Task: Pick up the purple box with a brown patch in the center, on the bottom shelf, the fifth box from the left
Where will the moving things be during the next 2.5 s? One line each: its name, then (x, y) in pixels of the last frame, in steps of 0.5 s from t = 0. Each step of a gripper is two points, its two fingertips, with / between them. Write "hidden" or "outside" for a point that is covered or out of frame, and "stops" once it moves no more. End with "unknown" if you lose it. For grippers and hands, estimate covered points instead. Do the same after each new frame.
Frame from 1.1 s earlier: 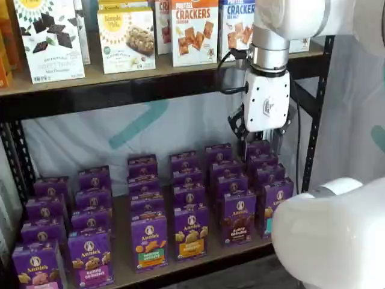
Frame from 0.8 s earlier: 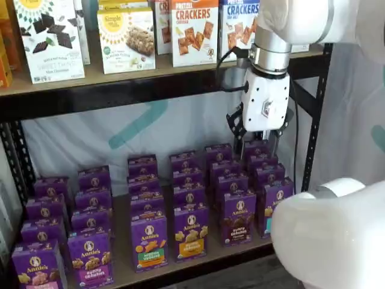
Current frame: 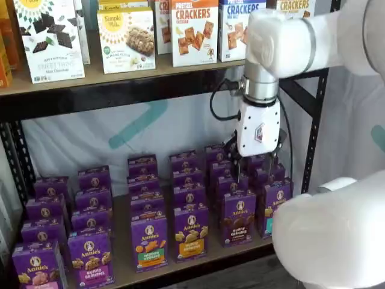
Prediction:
robot gripper: (237, 182)/(268, 178) (233, 193)/(263, 188) (229, 203)/(259, 196) (228, 208)/(257, 202) stops

